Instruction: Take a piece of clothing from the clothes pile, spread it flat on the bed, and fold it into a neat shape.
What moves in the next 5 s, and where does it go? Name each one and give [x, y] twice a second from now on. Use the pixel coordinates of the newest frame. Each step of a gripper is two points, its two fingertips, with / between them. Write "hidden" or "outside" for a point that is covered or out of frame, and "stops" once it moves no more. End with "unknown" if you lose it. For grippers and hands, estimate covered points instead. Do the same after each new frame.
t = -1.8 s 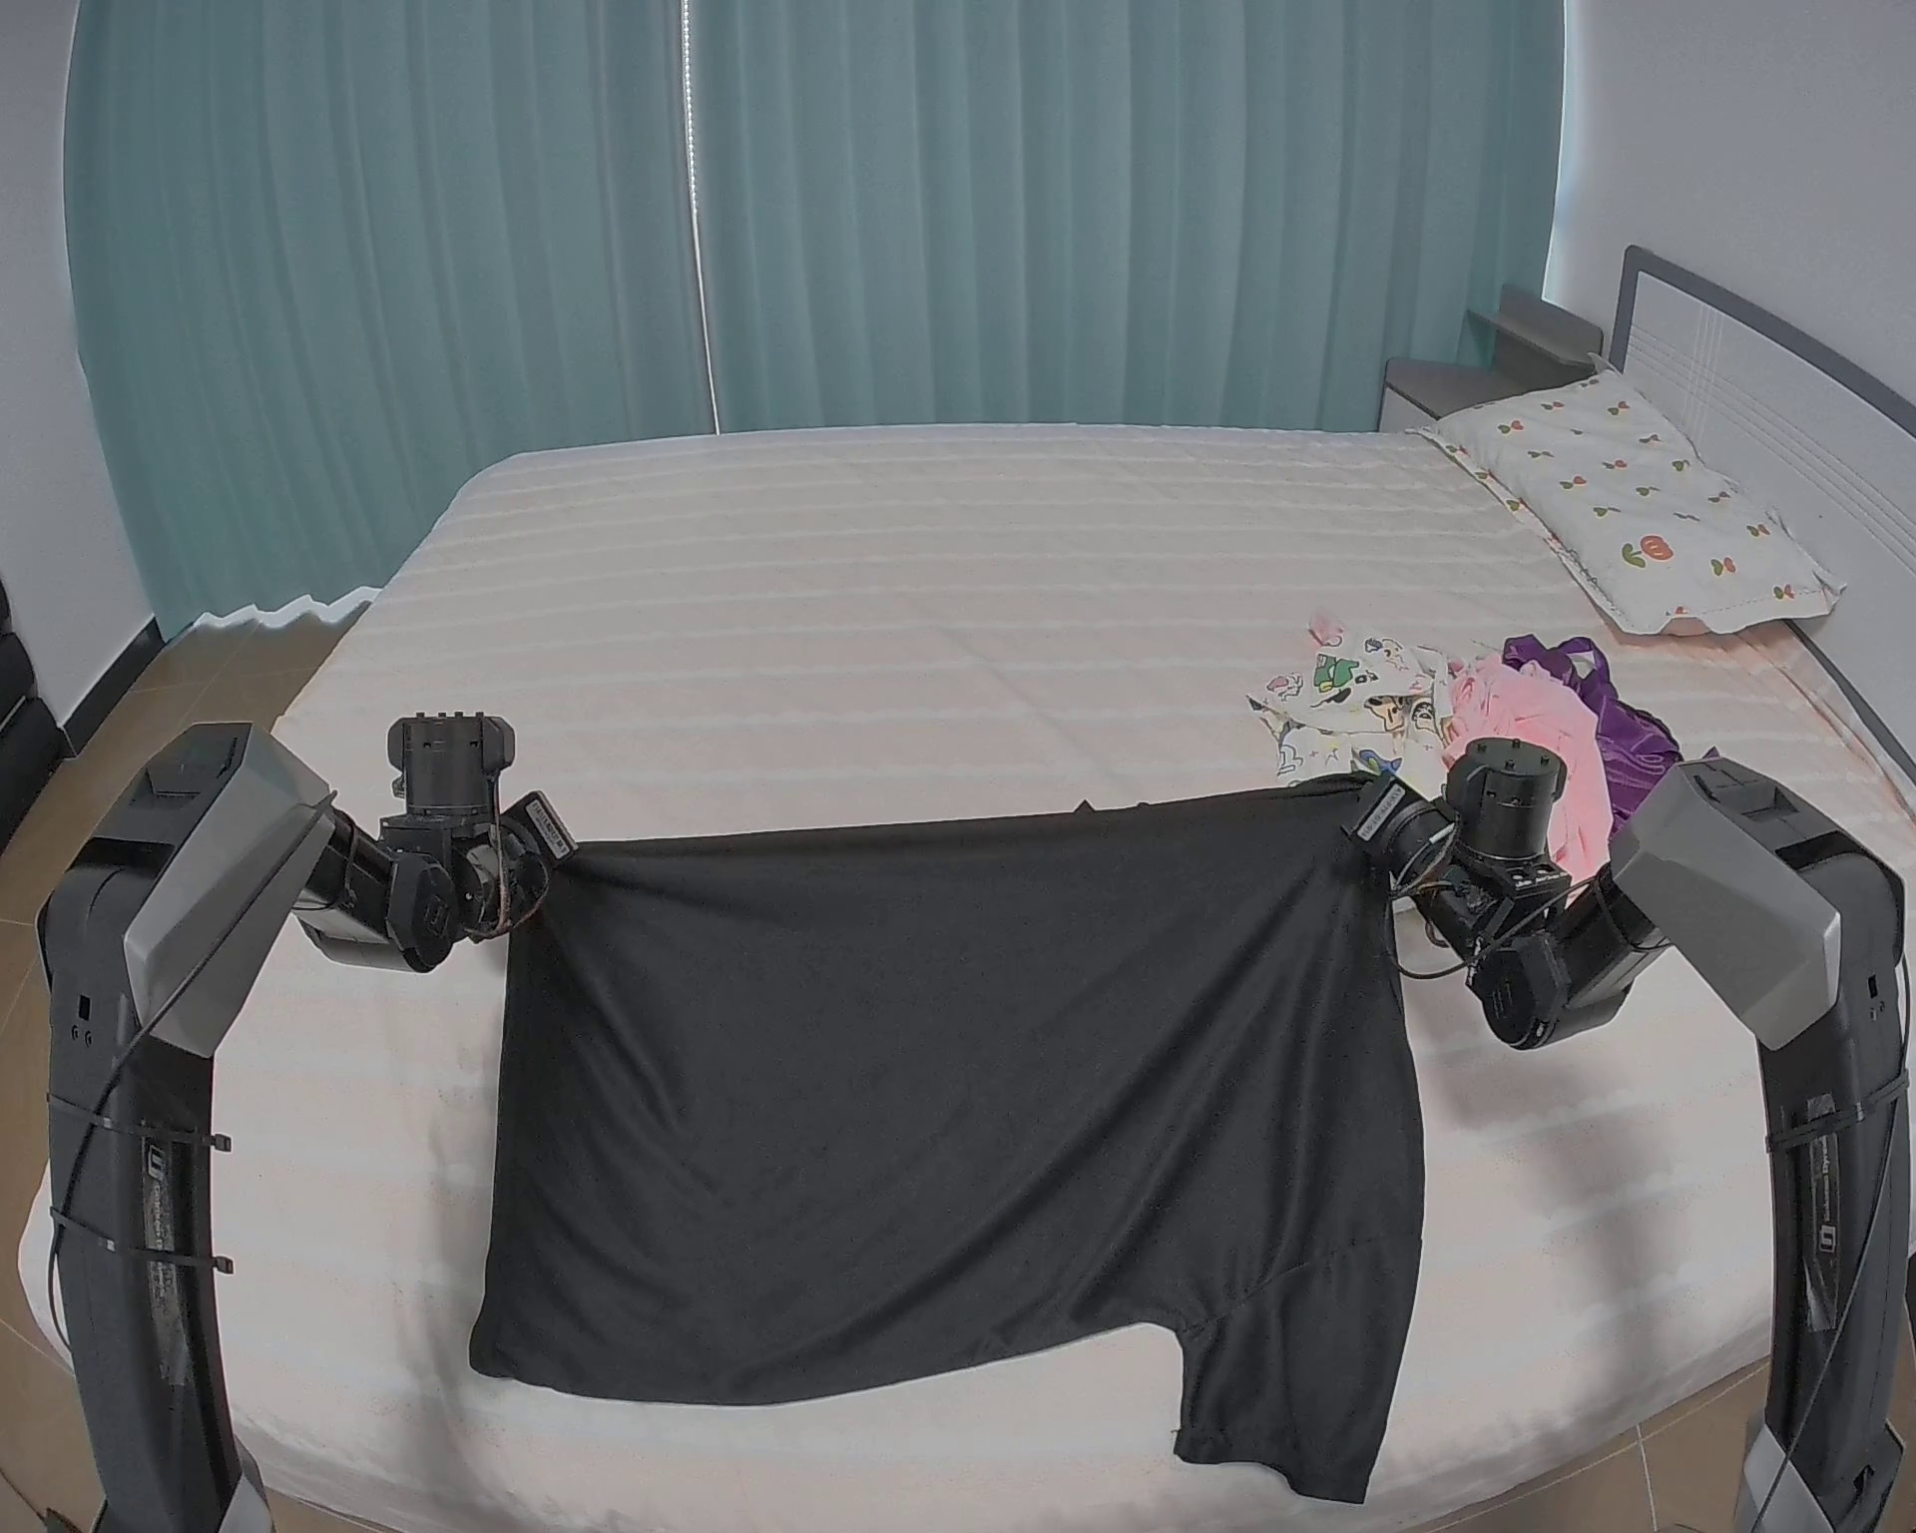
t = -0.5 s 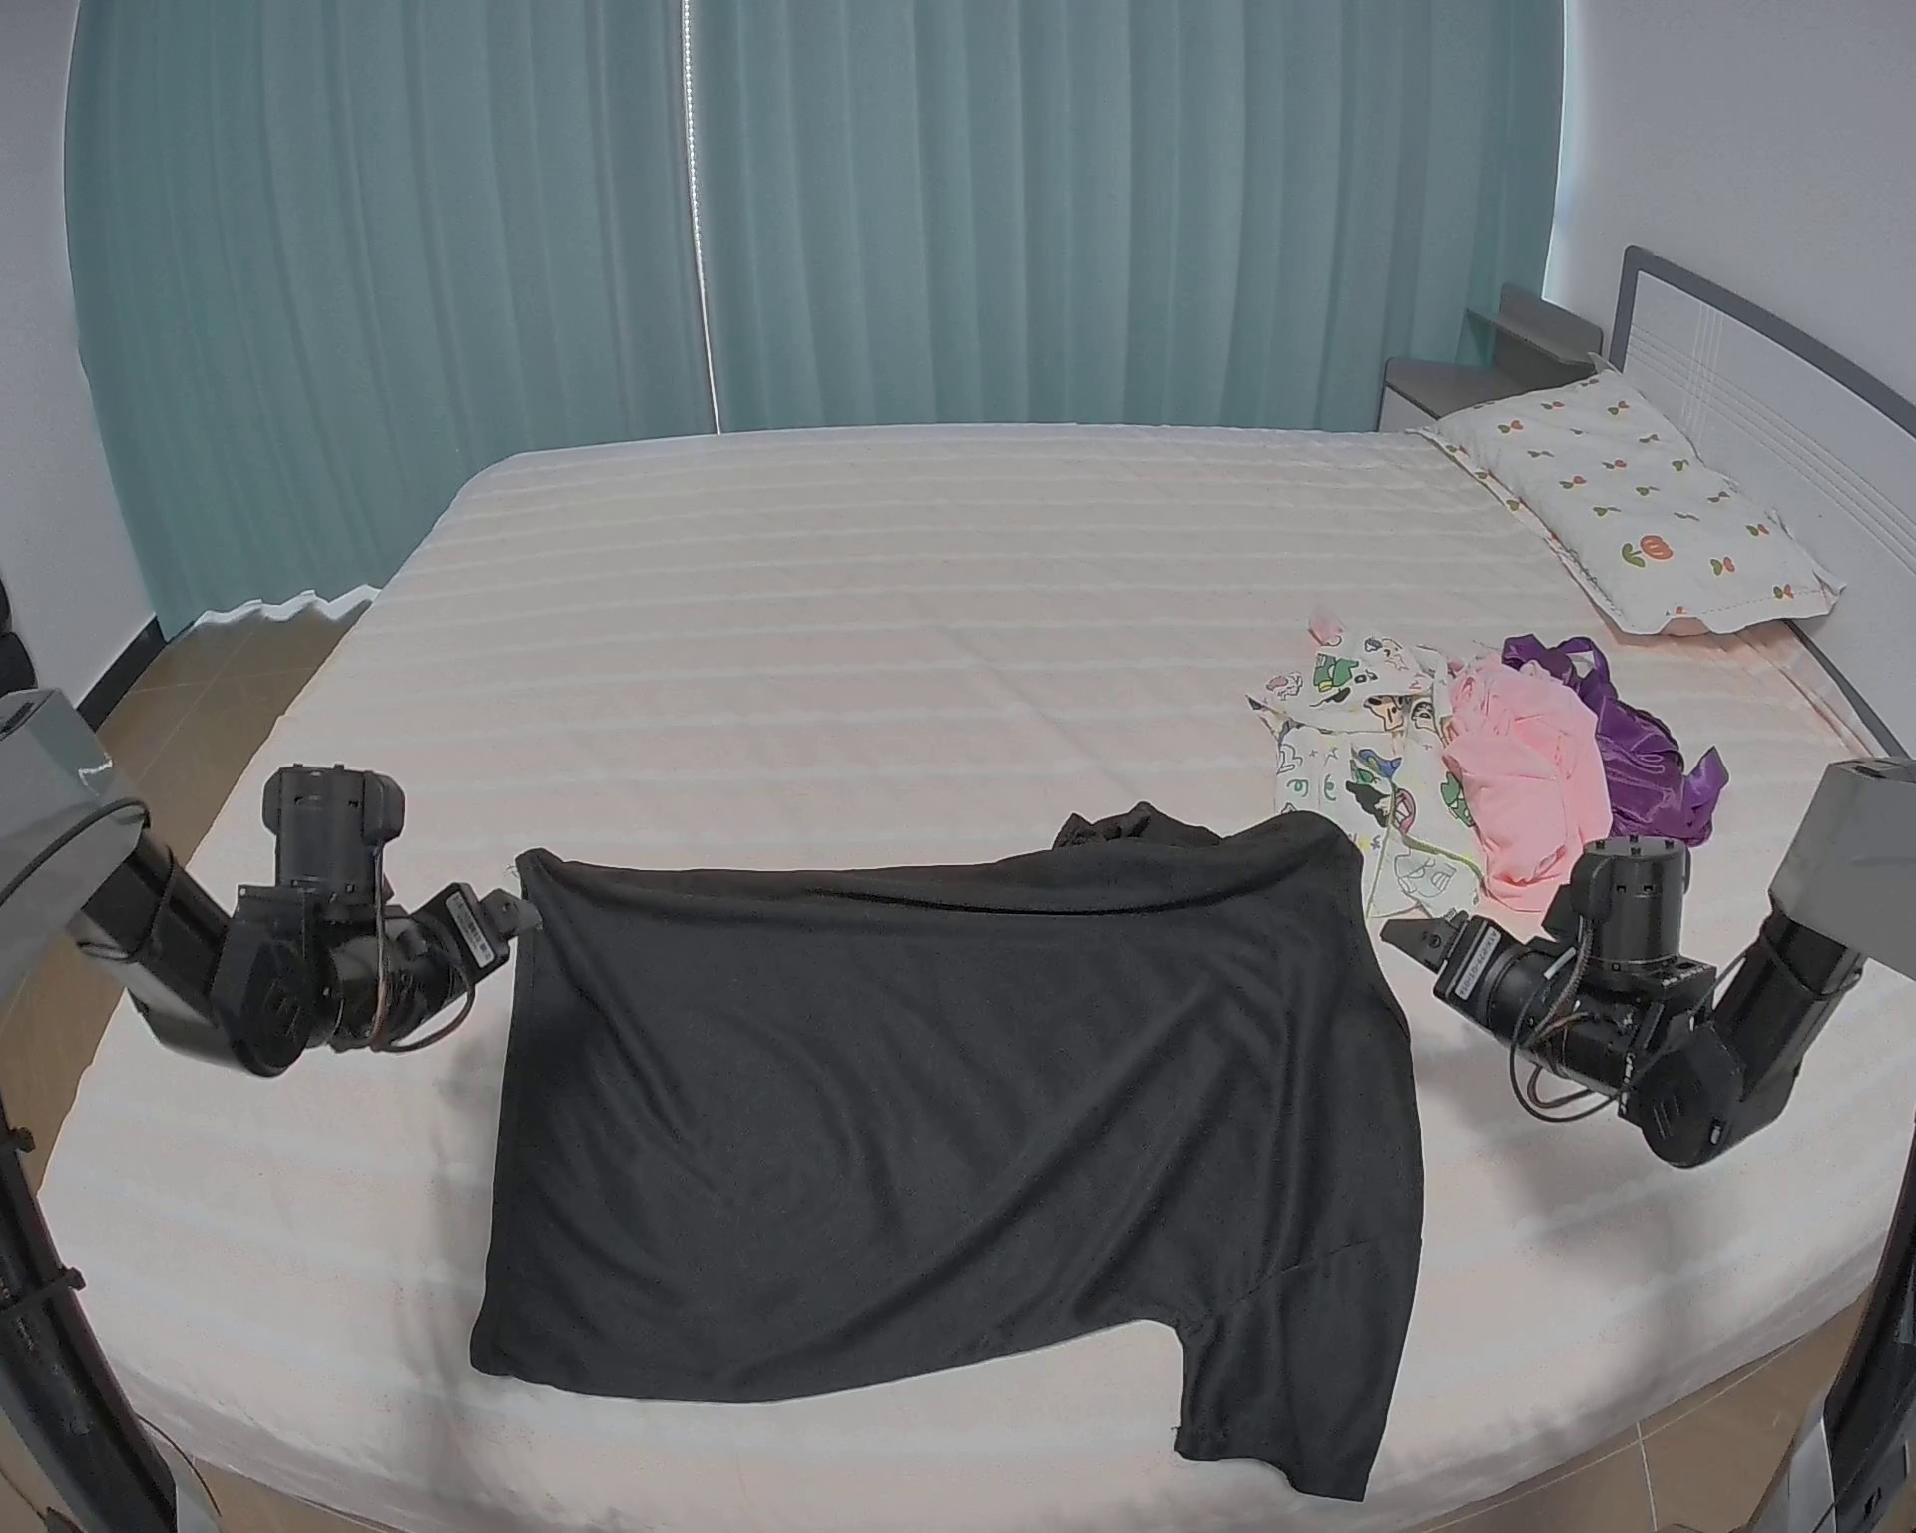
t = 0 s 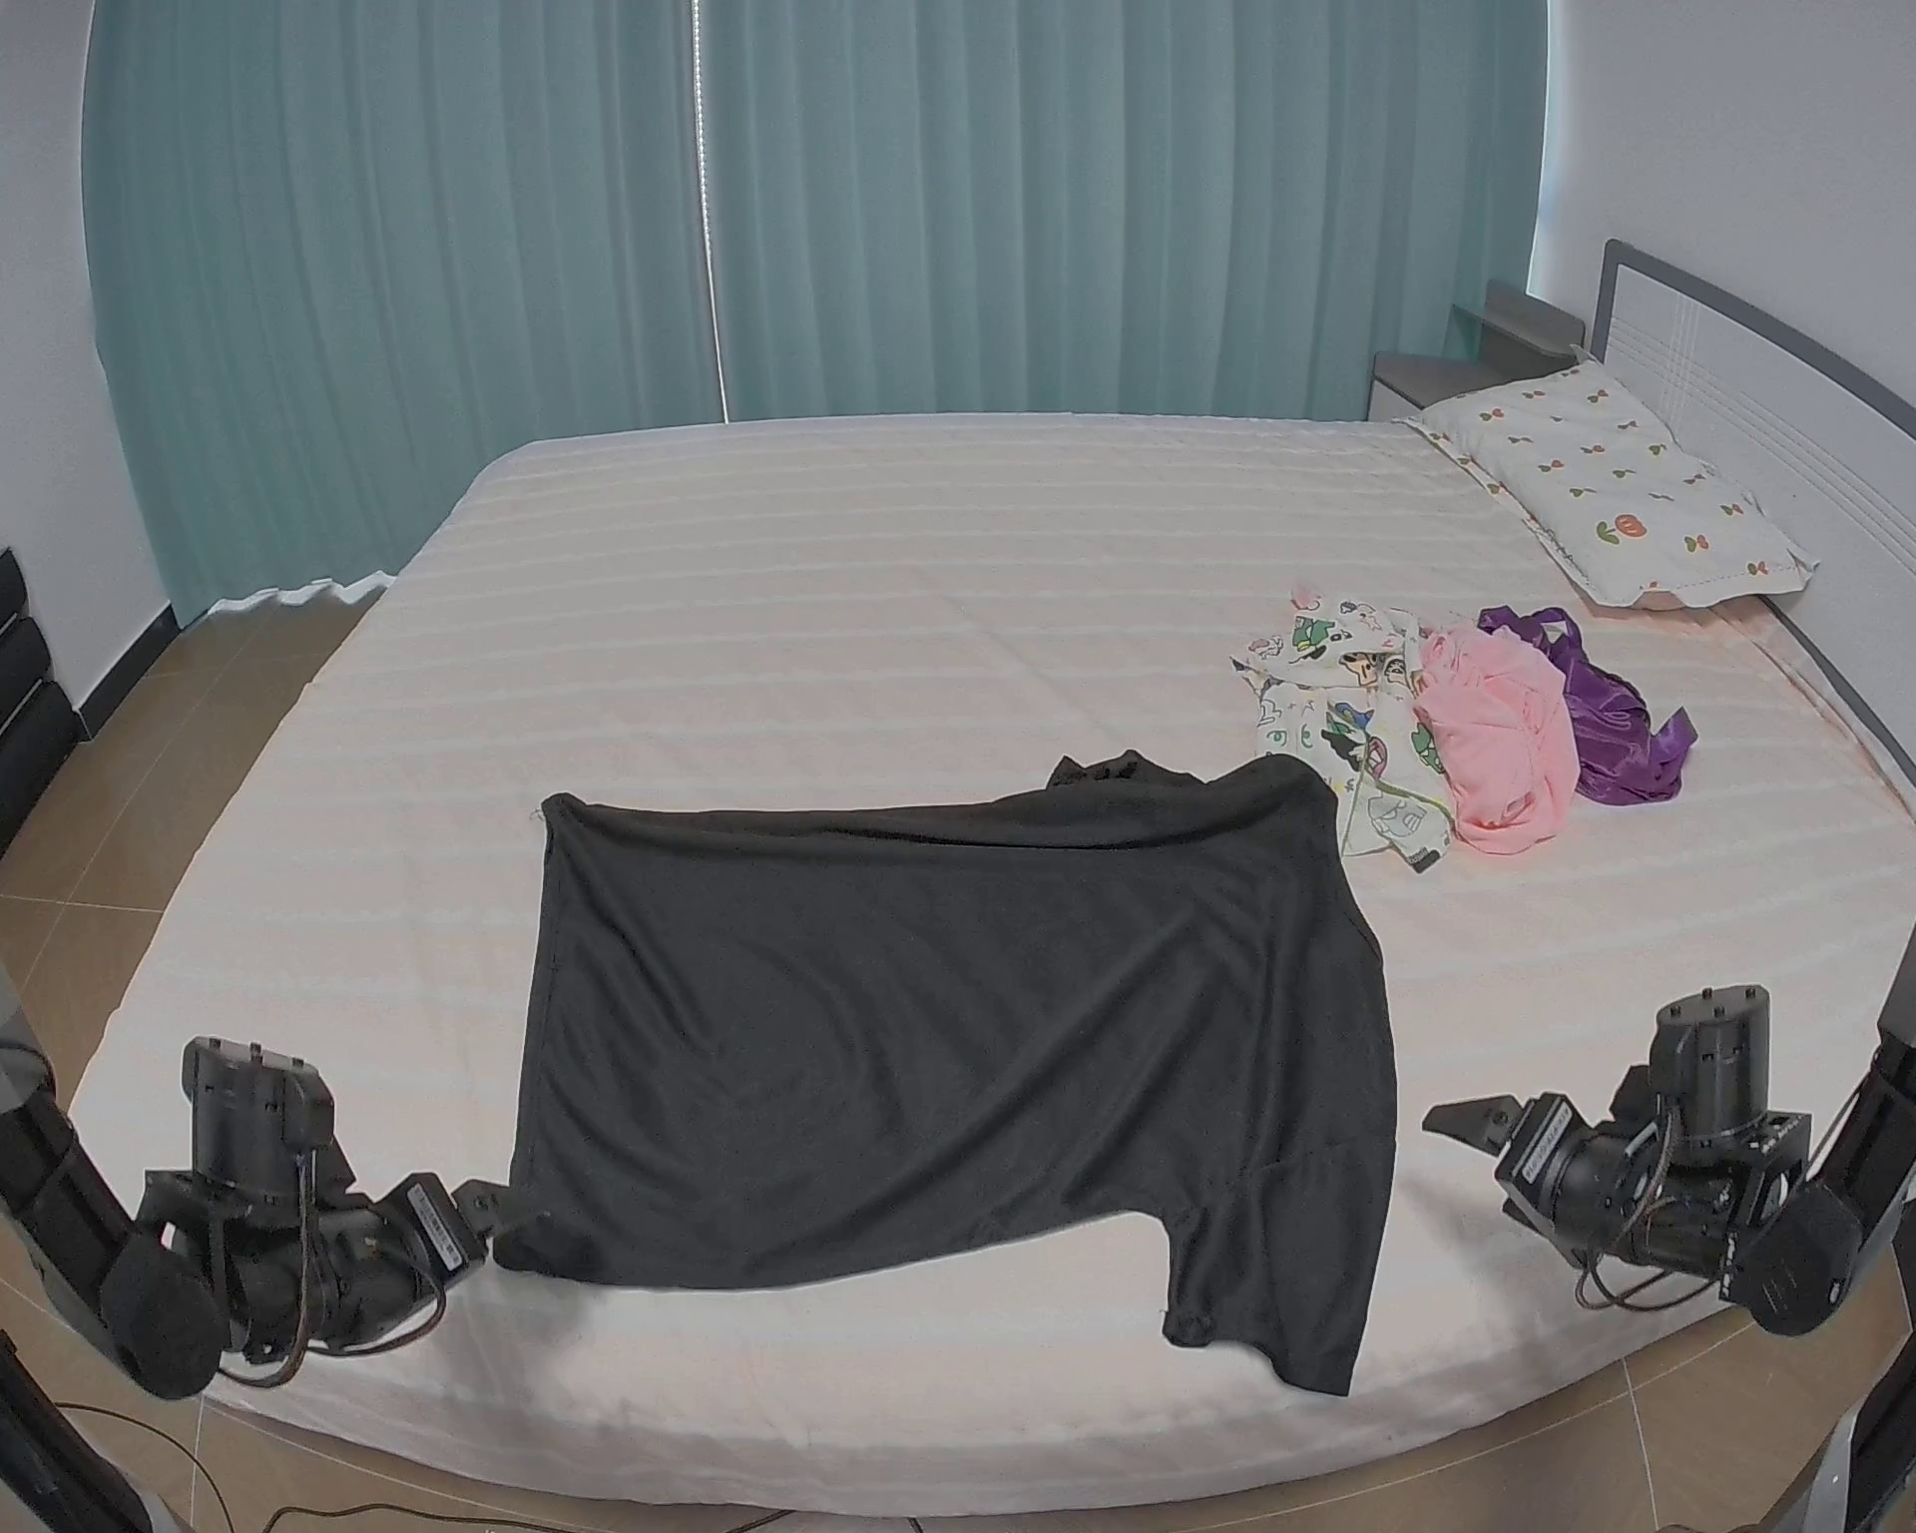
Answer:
black T-shirt: [982, 1027] [982, 993] stops
robot's left gripper: [439, 1274]/[540, 1202] [502, 1259]/[595, 1174] [568, 1224]/[595, 1196] [547, 1197]/[551, 1191] [530, 1198]/[534, 1192] [523, 1205]/[527, 1199] [518, 1202]/[522, 1196] [521, 1202]/[526, 1196] [525, 1233]/[532, 1224] [506, 1232]/[581, 1133] [522, 1209]/[596, 1109]
robot's right gripper: [1434, 1109]/[1509, 1193] [1425, 1132]/[1488, 1225] [1370, 1191]/[1441, 1274] [1301, 1247]/[1381, 1318] [1294, 1297]/[1339, 1330] [1325, 1311]/[1330, 1314] [1281, 1270]/[1367, 1332] [1309, 1281]/[1323, 1293] [1355, 1280]/[1359, 1284] stops

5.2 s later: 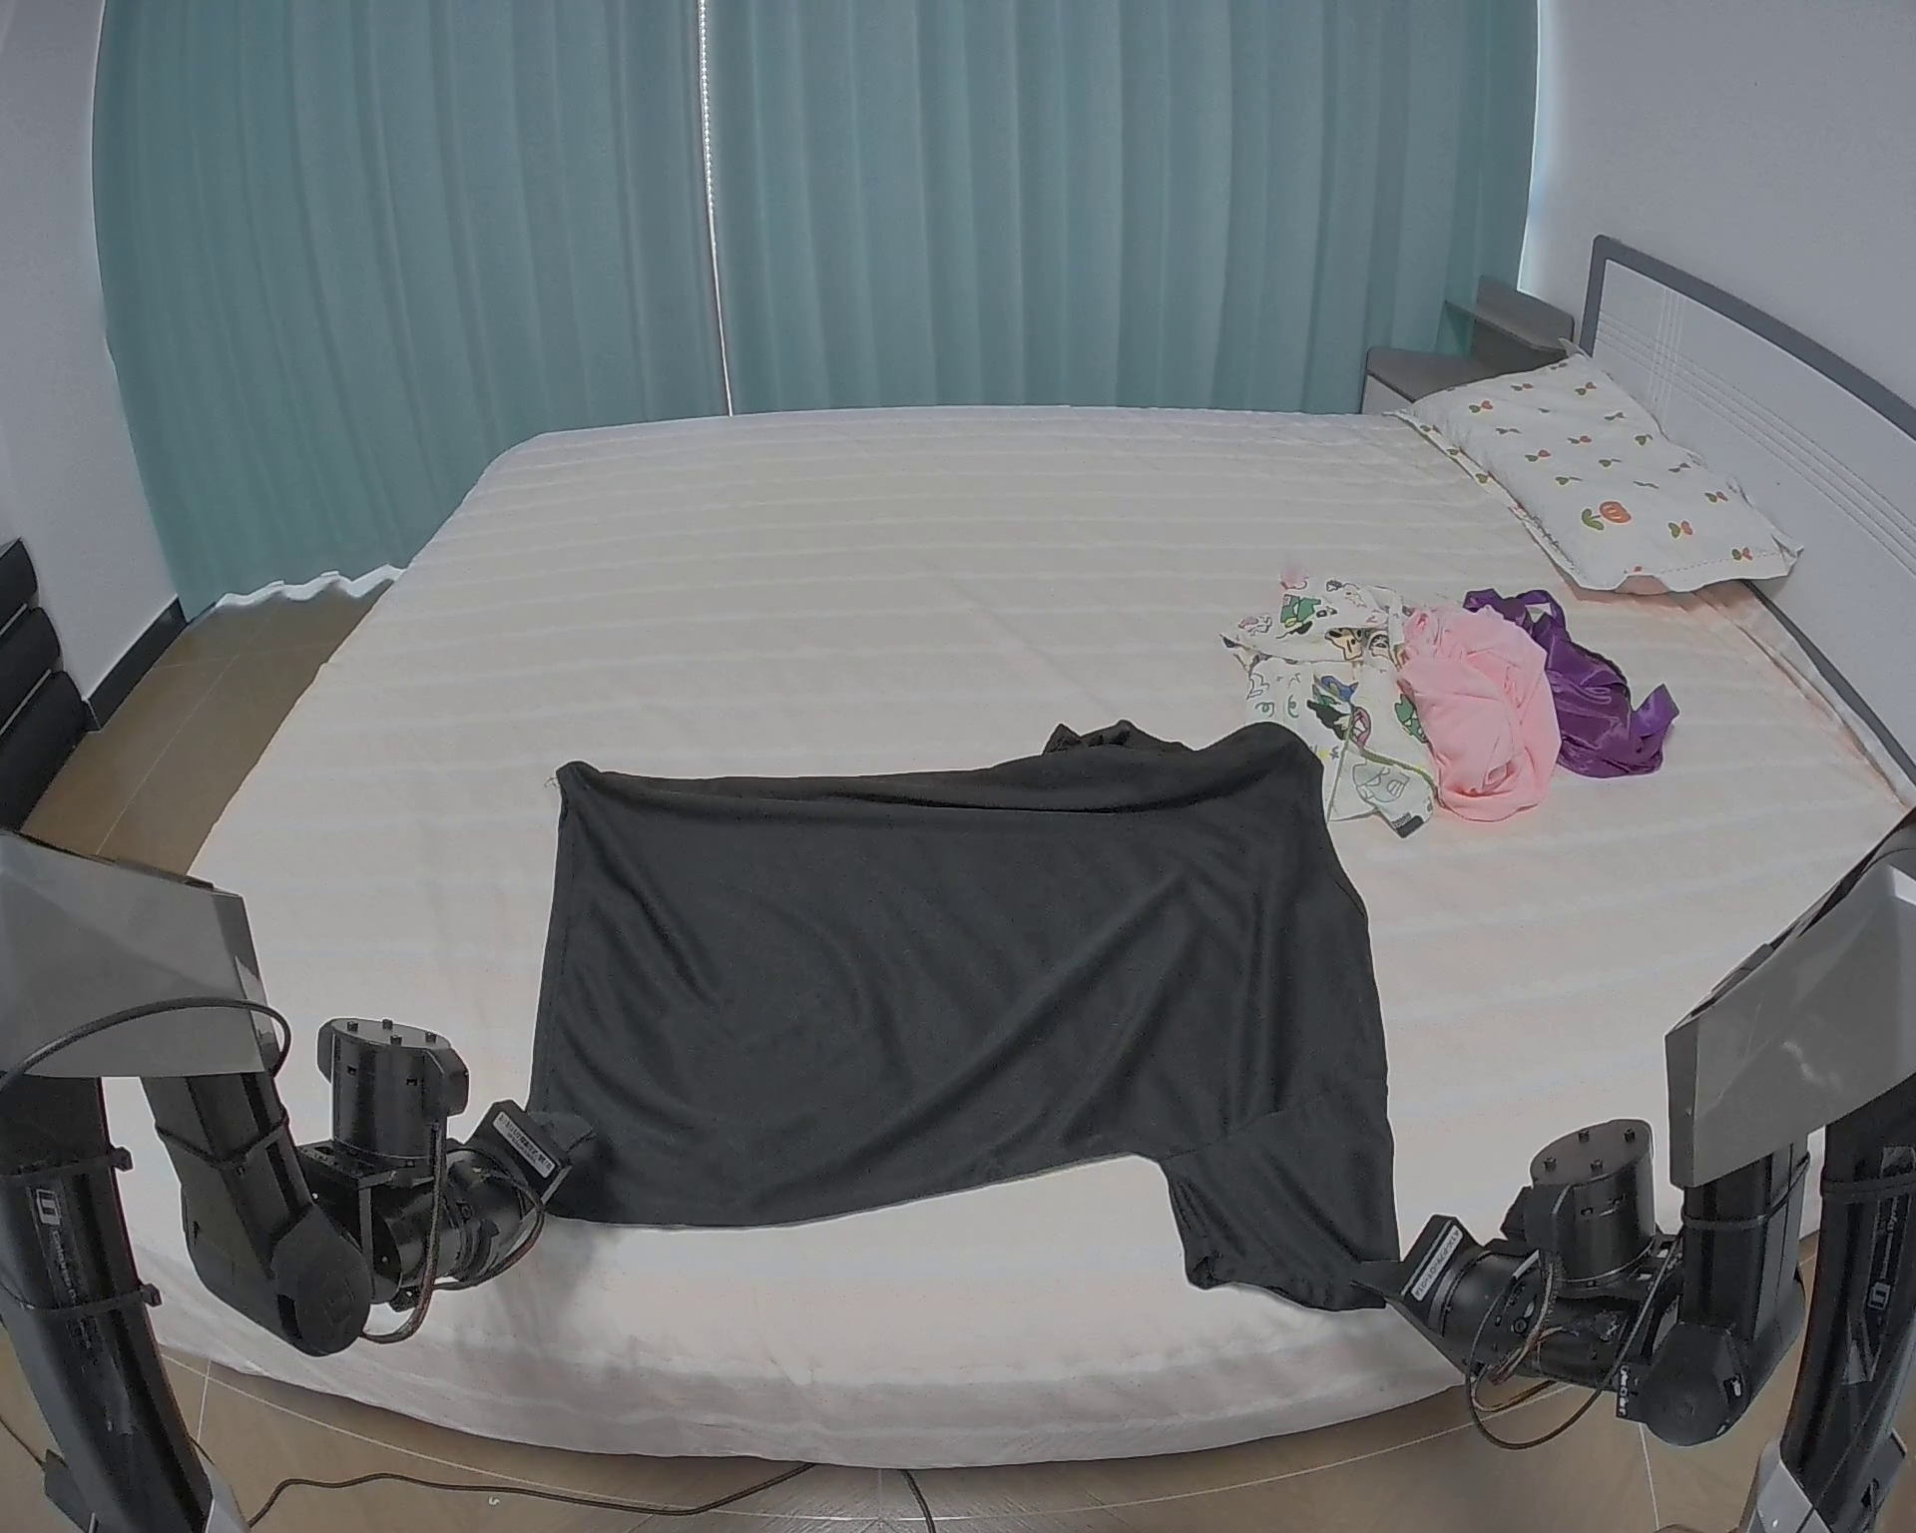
black T-shirt: [985, 982] [985, 988] [976, 1027] [967, 1072] [965, 1078] [961, 1078] [961, 1078] [961, 1078] [961, 1075] stops
robot's left gripper: [534, 1202]/[590, 1129] [547, 1200]/[552, 1194] [507, 1242]/[513, 1237] [472, 1312]/[480, 1310] [447, 1338]/[521, 1316] [455, 1333]/[569, 1292] [464, 1328]/[573, 1284] [497, 1313]/[543, 1294] [497, 1261]/[502, 1258] [495, 1168]/[500, 1164] [497, 1173]/[502, 1169]
robot's right gripper: [1364, 1270]/[1368, 1275] [1389, 1258]/[1393, 1262] [1433, 1326]/[1439, 1328] [1459, 1370]/[1465, 1371] [1429, 1360]/[1475, 1372] [1390, 1330]/[1499, 1362] [1389, 1331]/[1498, 1363] [1389, 1331]/[1498, 1363] [1395, 1248]/[1497, 1292] [1389, 1181]/[1487, 1220] [1403, 1149]/[1408, 1151]

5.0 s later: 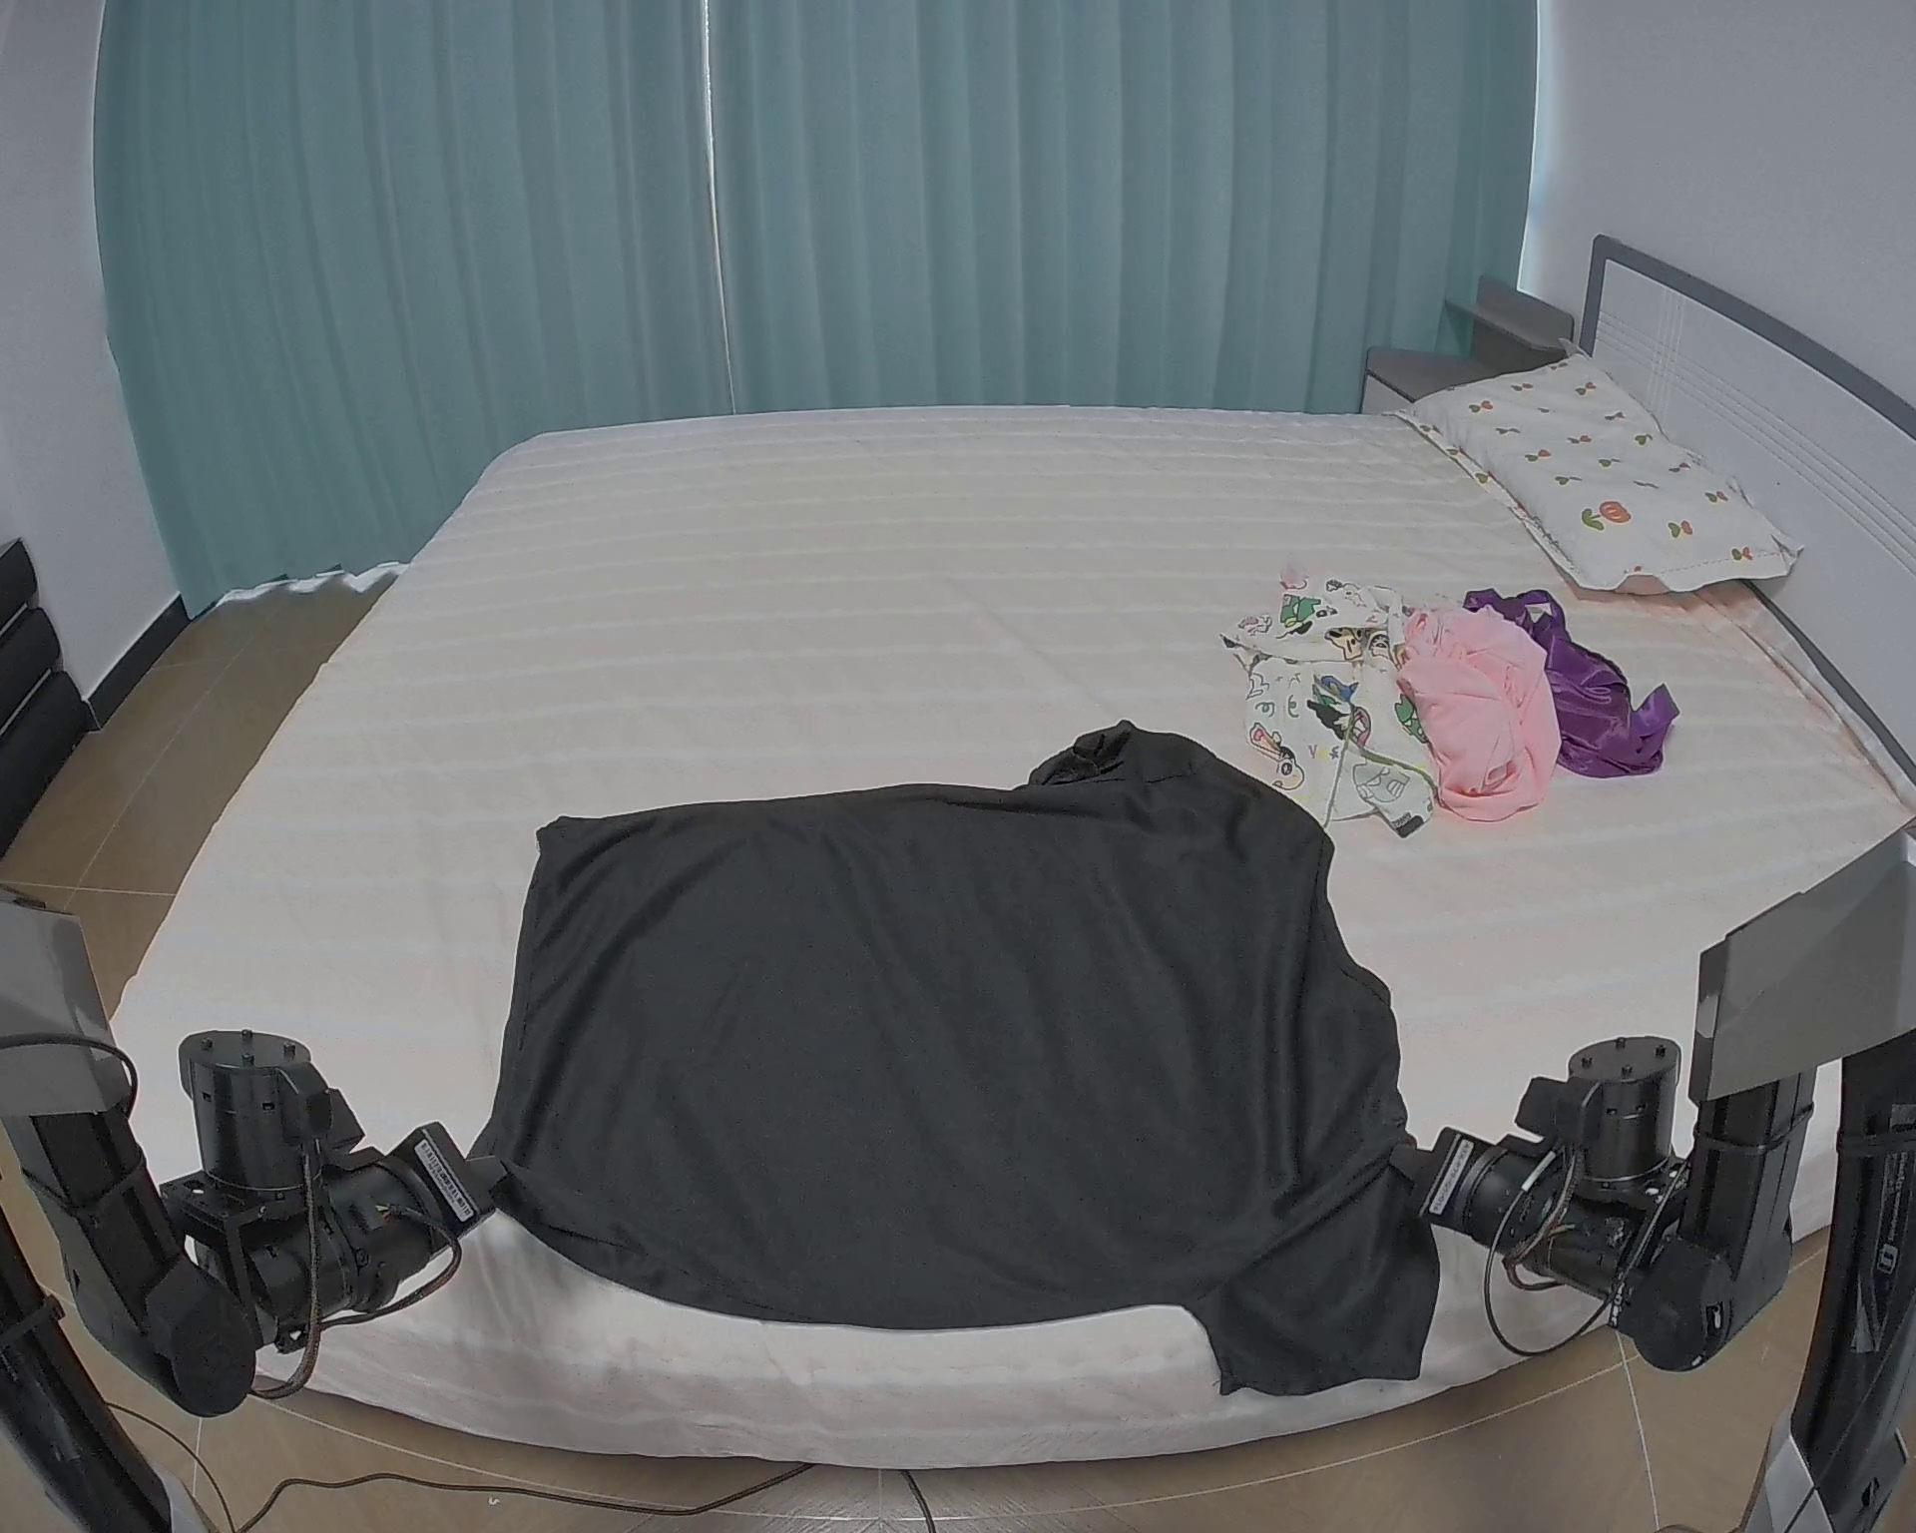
black T-shirt: [967, 1063] [969, 1038] [970, 1033] [970, 1033] [970, 1033] [970, 1042] [964, 1072] [964, 1090] [961, 1108] [958, 1126] [958, 1075]
robot's left gripper: [497, 1173]/[502, 1169] [501, 1183]/[506, 1180] [503, 1188]/[508, 1184] [505, 1197]/[511, 1193] [508, 1203]/[513, 1199] [506, 1214]/[511, 1211] [480, 1306]/[486, 1303] [463, 1351]/[469, 1349] [460, 1421]/[467, 1420] [456, 1411]/[463, 1411] [448, 1255]/[454, 1252]
robot's right gripper: [1403, 1149]/[1408, 1151] [1378, 1047]/[1424, 1062] [1412, 1121]/[1495, 1154] [1371, 1254]/[1453, 1288] [1364, 1257]/[1439, 1285] [1428, 1300]/[1433, 1302] [1480, 1355]/[1485, 1356] [1520, 1349]/[1527, 1351] [1551, 1353]/[1557, 1354] [1552, 1336]/[1558, 1337] [1548, 1143]/[1553, 1145]

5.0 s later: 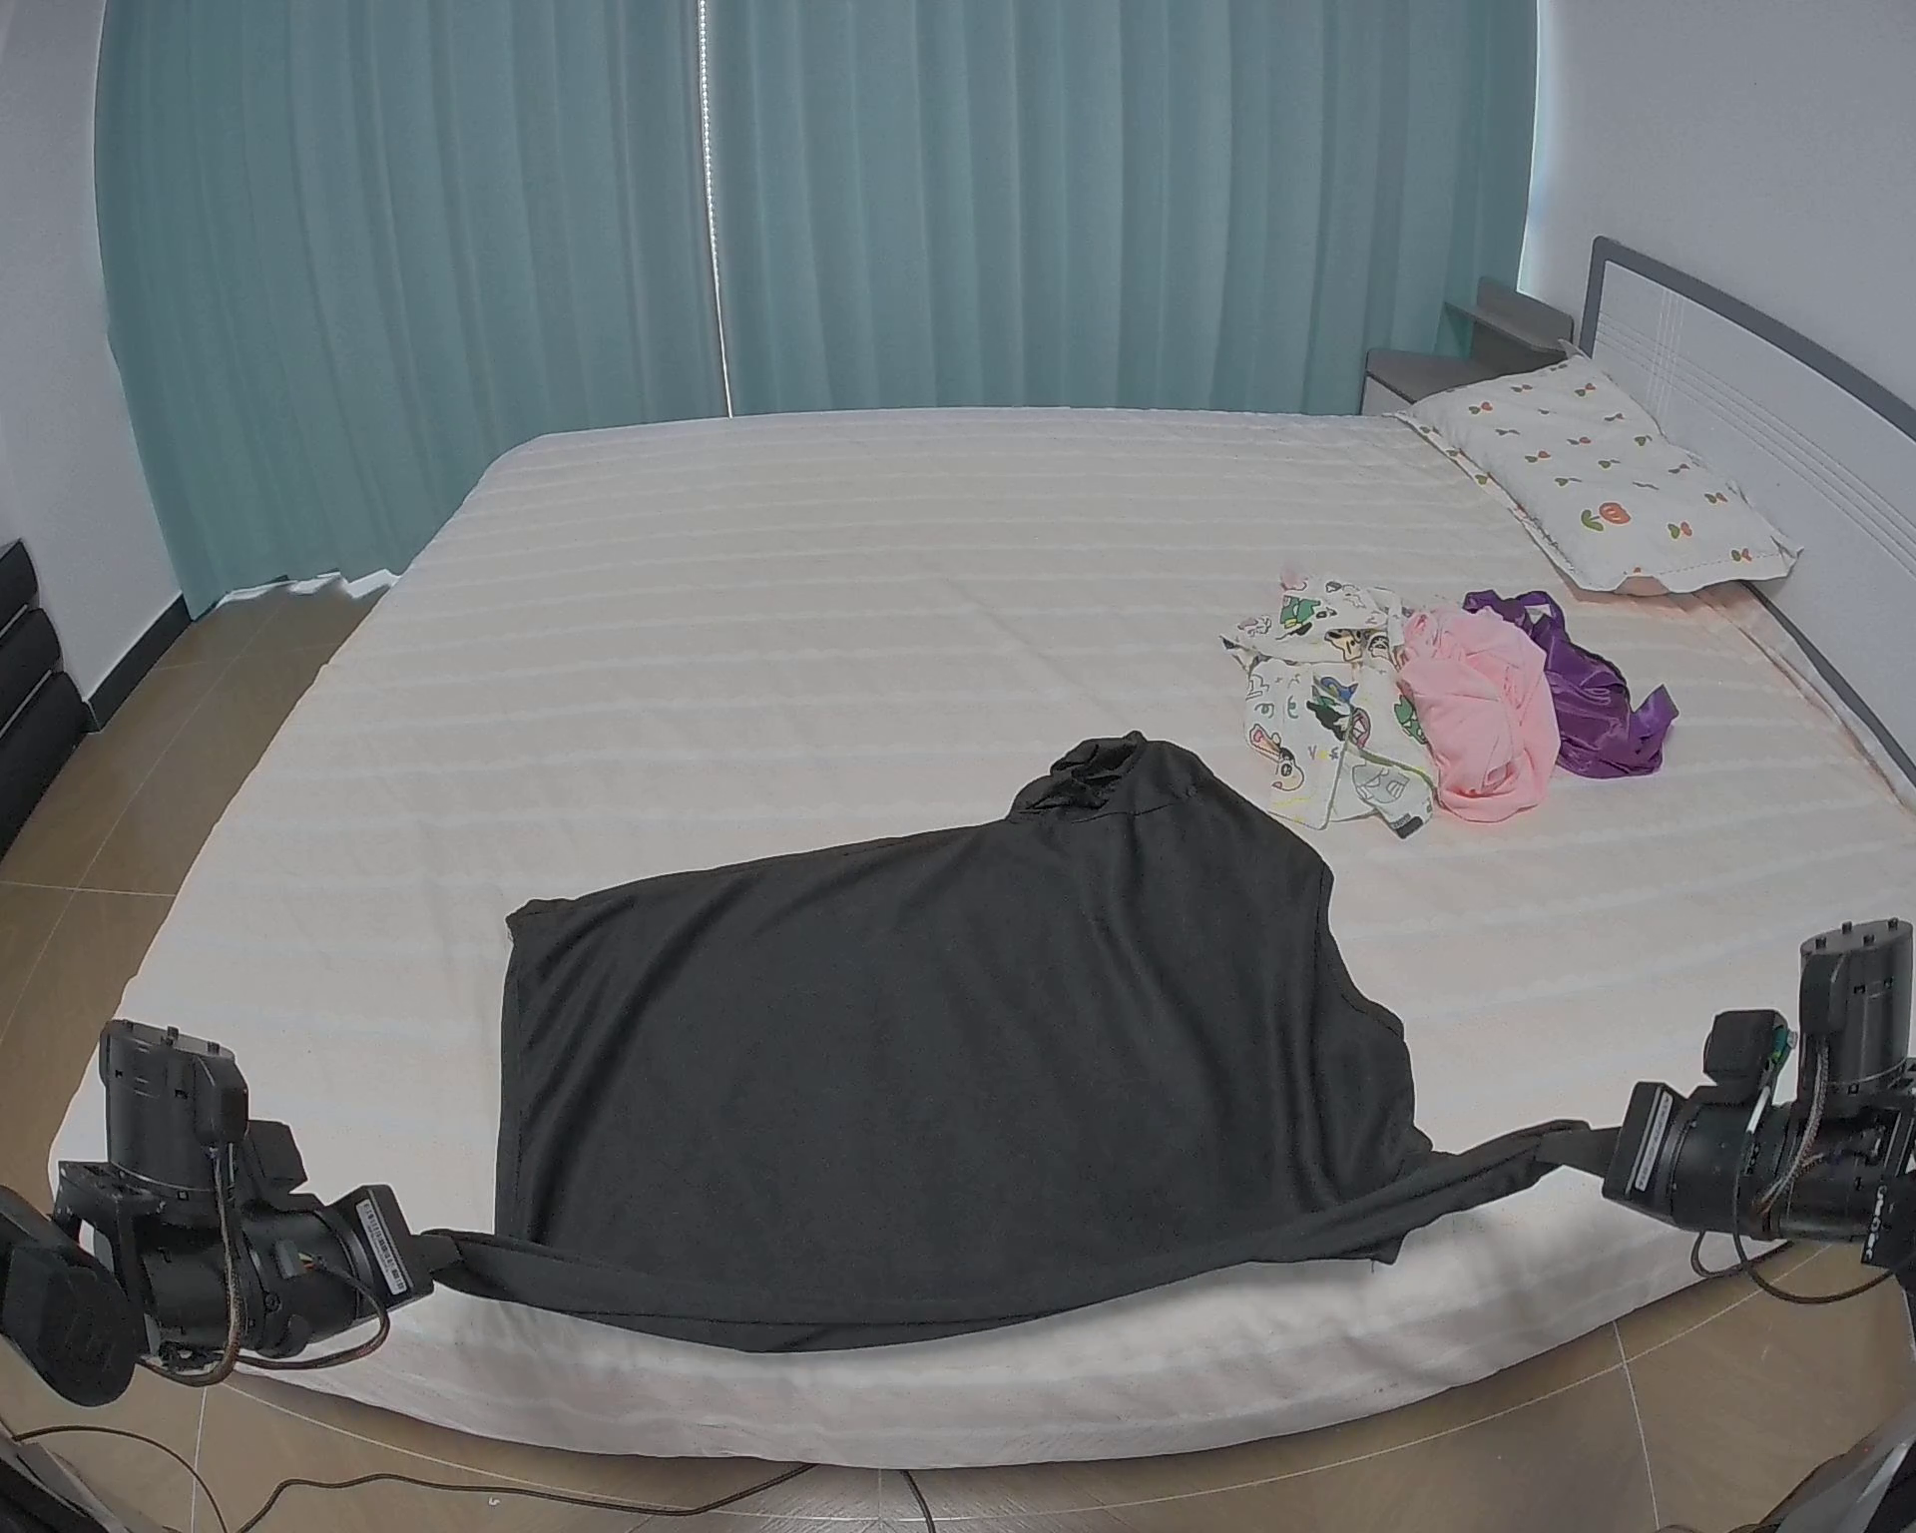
black T-shirt: [958, 1075] [958, 1045] [957, 1037] [955, 1028] [955, 1021] [952, 1021] [952, 1023] [952, 1024] [952, 1024] [954, 1058] [955, 1105]
robot's left gripper: [448, 1255]/[454, 1252] [441, 1155]/[446, 1150] [458, 1142]/[463, 1137] [481, 1083]/[485, 1078] [505, 1070]/[509, 1064] [488, 1112]/[558, 1021] [480, 1133]/[555, 1036] [479, 1138]/[555, 1041] [476, 1123]/[551, 1024] [456, 1100]/[529, 999] [440, 1161]/[538, 1088]
robot's right gripper: [1548, 1143]/[1553, 1145] [1526, 1041]/[1531, 1044] [1494, 976]/[1499, 980] [1448, 954]/[1453, 957] [1422, 912]/[1426, 917] [1405, 954]/[1409, 959] [1426, 1007]/[1430, 1013] [1414, 1063]/[1452, 1100] [1391, 990]/[1482, 1069] [1419, 979]/[1501, 1063] [1421, 1023]/[1501, 1104]

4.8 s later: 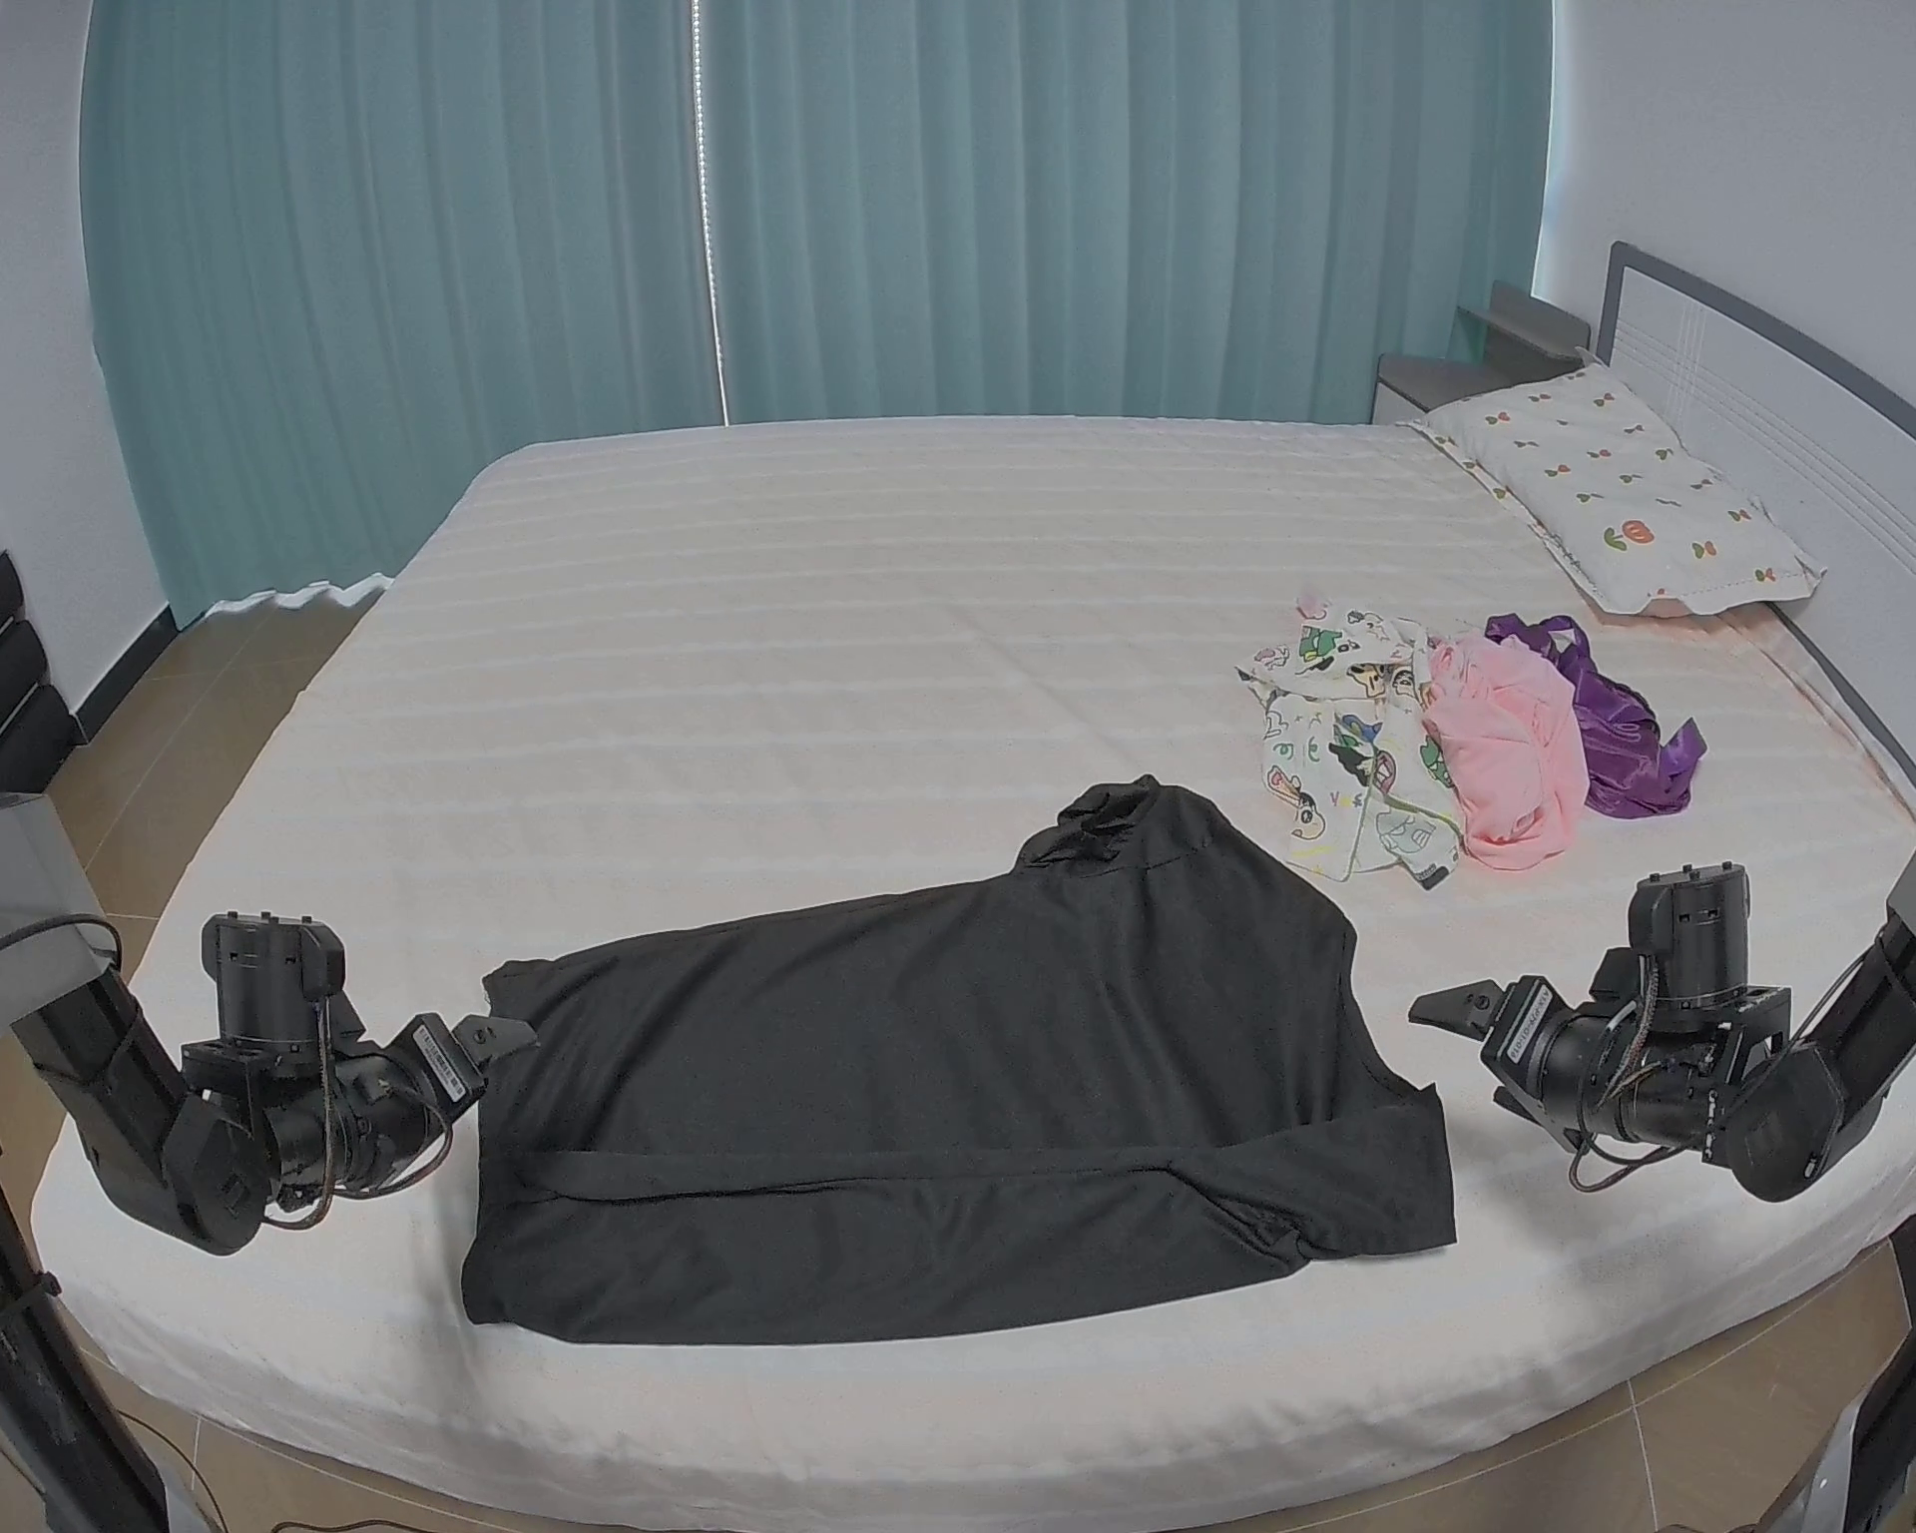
robot's left gripper: [444, 1120]/[532, 1037] [487, 1207]/[595, 1136] [572, 1250]/[684, 1172] [628, 1247]/[735, 1162] [618, 1185]/[711, 1086] [558, 1141]/[639, 1037] [511, 1111]/[594, 1009] [467, 1156]/[575, 1096] [456, 1167]/[558, 1110] [479, 1164]/[583, 1119] [487, 1168]/[593, 1127]
robot's right gripper: [1420, 1005]/[1500, 1088] [1420, 1043]/[1501, 1122] [1414, 1056]/[1495, 1133] [1412, 1063]/[1493, 1140] [1408, 1065]/[1490, 1141] [1405, 1068]/[1487, 1144] [1404, 1057]/[1484, 1133] [1404, 1061]/[1484, 1136] [1399, 1067]/[1481, 1140] stops

